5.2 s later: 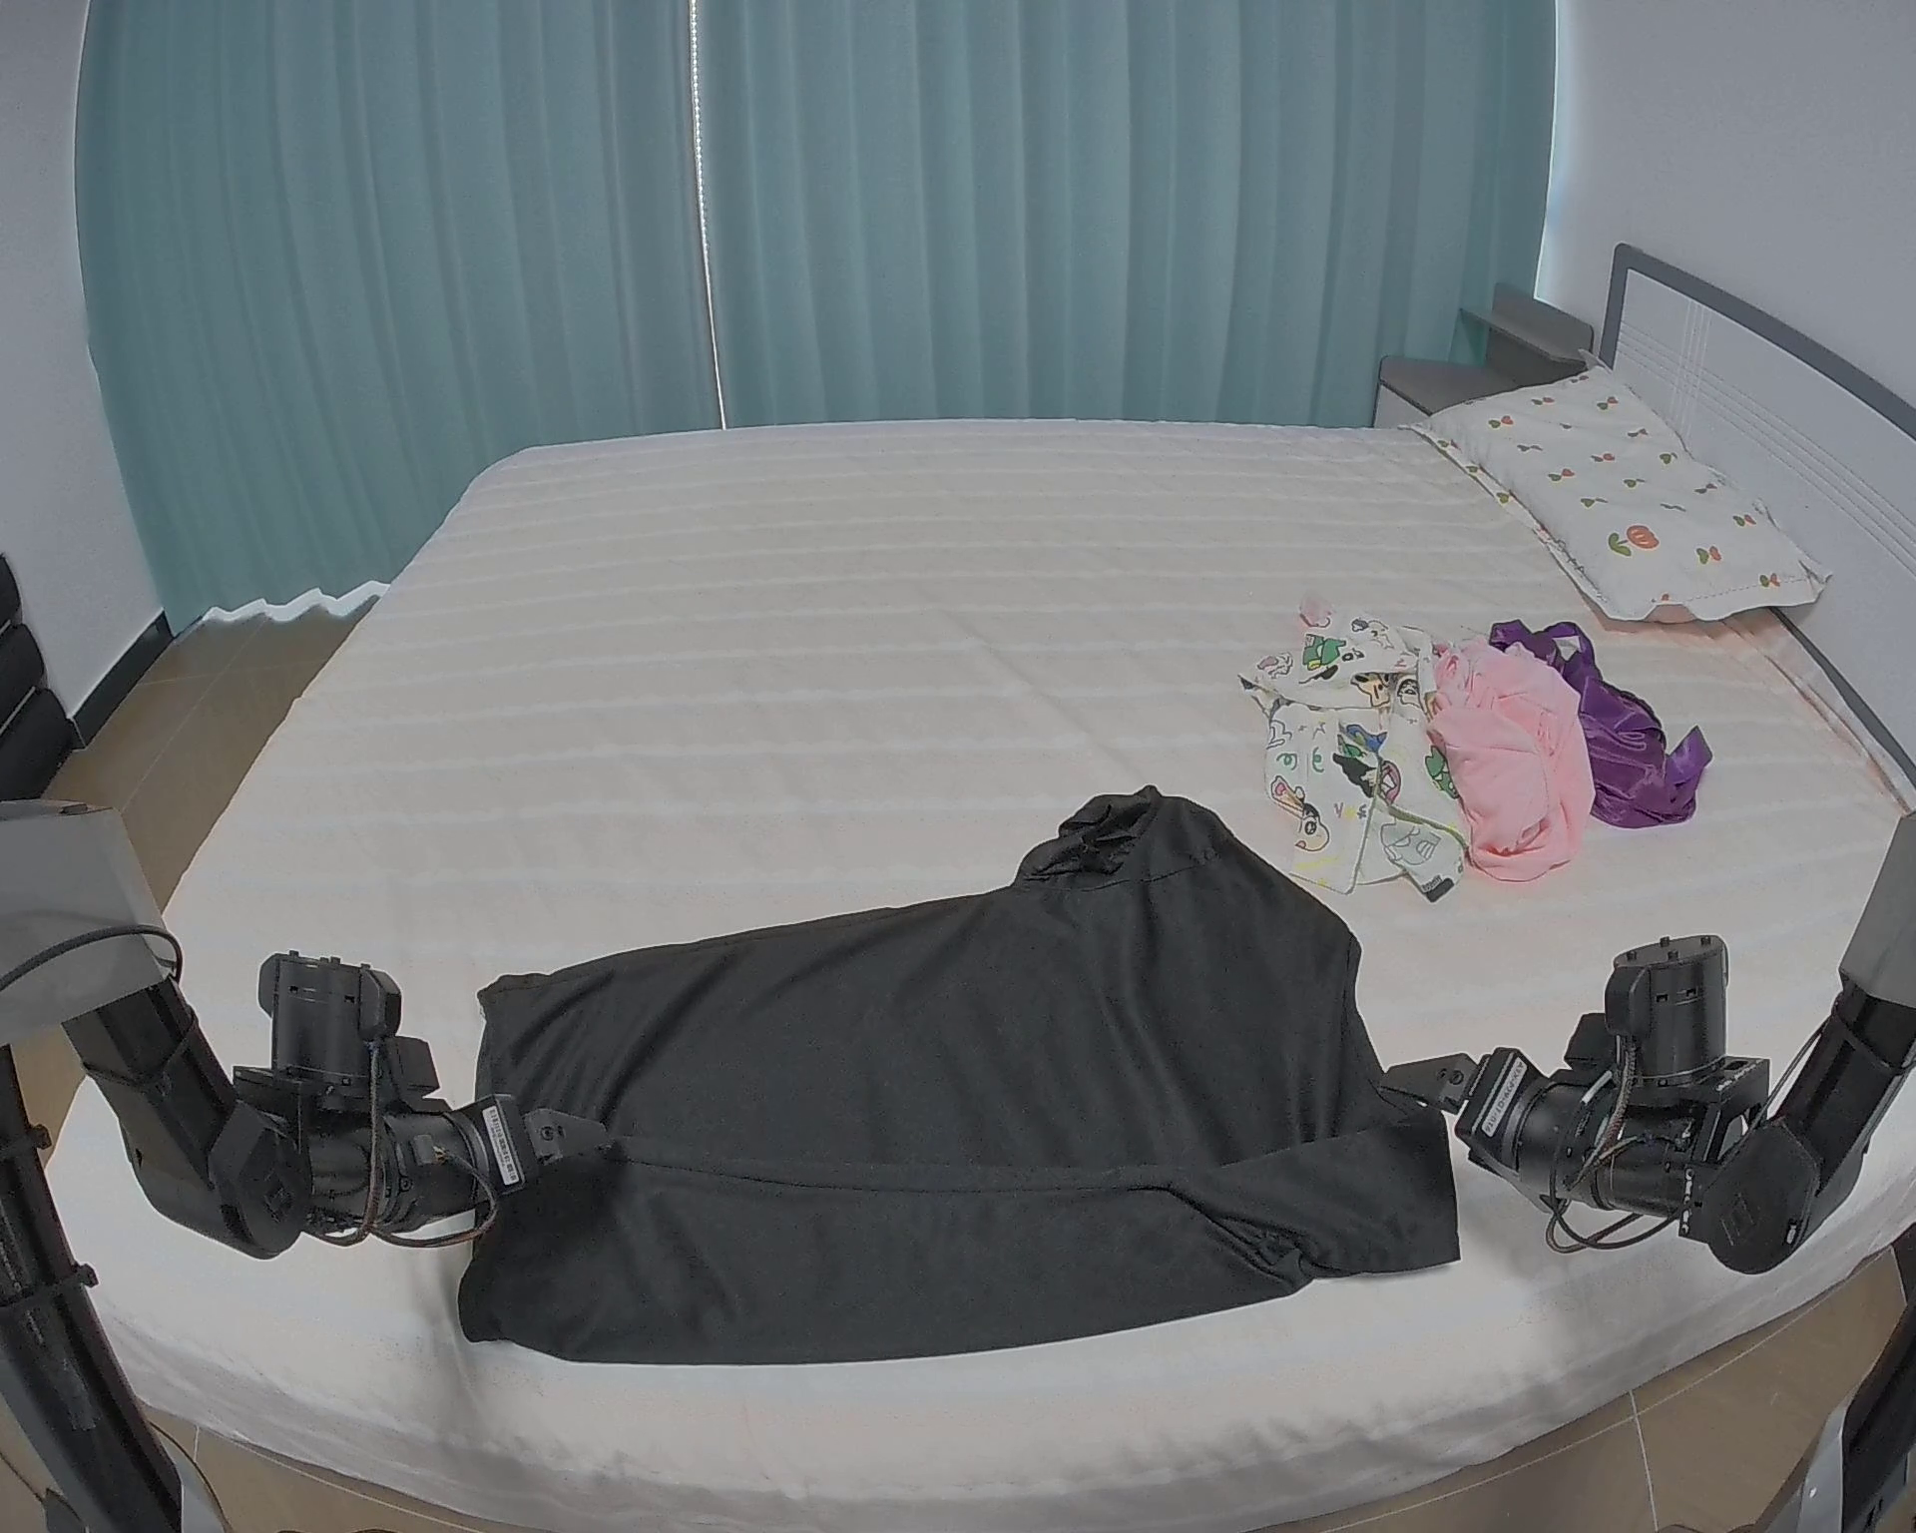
robot's left gripper: [498, 1175]/[603, 1136] [537, 1175]/[543, 1173] [522, 1164]/[528, 1162] [521, 1167]/[527, 1165] [500, 1177]/[506, 1174] [450, 1202]/[457, 1199] [423, 1300]/[430, 1298] [416, 1301]/[422, 1299] [432, 1187]/[438, 1183] [468, 1164]/[472, 1160] [485, 1171]/[490, 1166]
robot's right gripper: [1392, 1073]/[1475, 1146] [1386, 1060]/[1468, 1132] [1359, 1028]/[1442, 1096] [1360, 1077]/[1418, 1107] [1402, 1064]/[1408, 1067] [1424, 1049]/[1429, 1052] [1429, 1077]/[1435, 1079] [1438, 1087]/[1444, 1089] [1408, 1063]/[1413, 1065] [1387, 1042]/[1392, 1044] [1367, 1026]/[1372, 1029]

